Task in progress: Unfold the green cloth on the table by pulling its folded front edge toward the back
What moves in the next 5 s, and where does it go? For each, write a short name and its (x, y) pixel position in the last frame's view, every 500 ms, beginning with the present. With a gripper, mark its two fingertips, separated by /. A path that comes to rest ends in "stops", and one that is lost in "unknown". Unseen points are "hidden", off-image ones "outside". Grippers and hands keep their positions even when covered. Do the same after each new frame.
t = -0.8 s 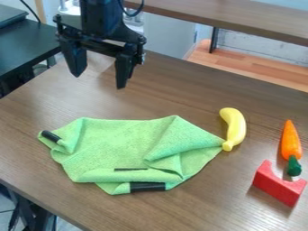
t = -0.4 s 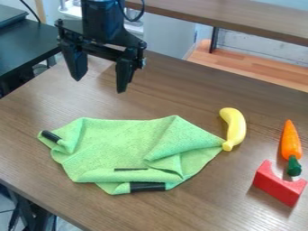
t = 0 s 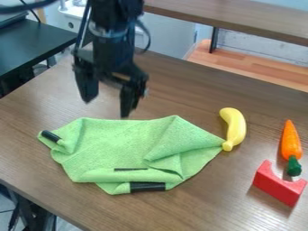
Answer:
green cloth: (130, 151) (130, 151) (130, 151) (130, 151) (130, 152) (130, 152) (130, 152) (129, 152) (128, 153) (127, 145) (125, 137)
black robot gripper: (87, 103)/(124, 118) (91, 124)/(116, 141) (95, 138)/(111, 157) (101, 154)/(112, 174) (107, 163)/(115, 180) (113, 170)/(119, 182) (118, 177)/(122, 184) (120, 169)/(122, 174) (118, 151)/(120, 155) (115, 126)/(118, 129) (112, 100)/(115, 103)

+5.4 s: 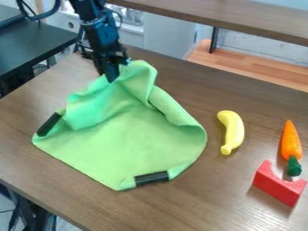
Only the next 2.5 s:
green cloth: (124, 130) (114, 123) (105, 116) (103, 117) (103, 120) (103, 122)
black robot gripper: (109, 80)/(113, 82) (102, 70)/(105, 72) (98, 59)/(101, 61) (94, 57)/(96, 61) (88, 54)/(90, 63) (83, 52)/(84, 64)

